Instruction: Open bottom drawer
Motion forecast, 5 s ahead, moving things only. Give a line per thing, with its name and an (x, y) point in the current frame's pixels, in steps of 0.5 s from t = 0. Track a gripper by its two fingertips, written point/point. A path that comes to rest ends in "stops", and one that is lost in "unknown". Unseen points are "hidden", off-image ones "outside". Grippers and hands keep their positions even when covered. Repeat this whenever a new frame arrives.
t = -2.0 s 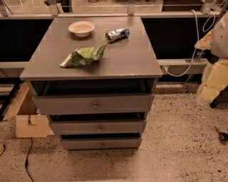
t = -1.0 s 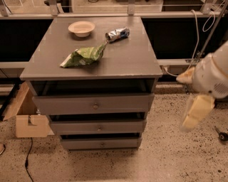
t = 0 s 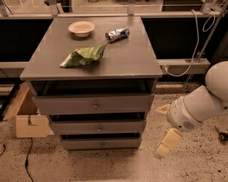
robot gripper: (155, 110)/(157, 156) (150, 120)/(153, 162) (138, 131)/(142, 167) (129, 139)/(134, 170) (125, 144)/(129, 172) (124, 143)/(129, 171) (123, 142)/(128, 168) (123, 139)/(128, 166) (122, 136)/(126, 163) (120, 134)/(123, 161) (118, 133)/(121, 160)

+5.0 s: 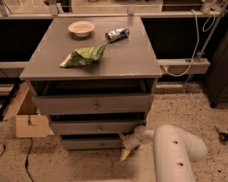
gray drawer with round knob: (101, 142) (101, 143) (101, 148) (101, 150) (101, 150) (101, 150) (101, 150) (101, 150) (101, 150) (101, 153) (100, 156)
robot gripper: (118, 133)/(121, 160) (118, 136)/(119, 156) (118, 144)/(119, 153) (119, 150)/(120, 159) (119, 150)/(120, 159) (119, 148)/(120, 161) (119, 143)/(122, 167) (121, 145)/(124, 173) (123, 150)/(125, 178) (123, 156)/(123, 172) (123, 159)/(123, 173)

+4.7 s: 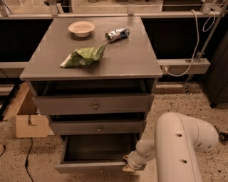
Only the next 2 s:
gray drawer with round knob: (100, 154) (100, 157) (100, 159) stops
robot gripper: (123, 157)/(123, 170) (123, 160)/(123, 174) (122, 164)/(123, 179) (126, 155)/(129, 181) (133, 150)/(136, 181)

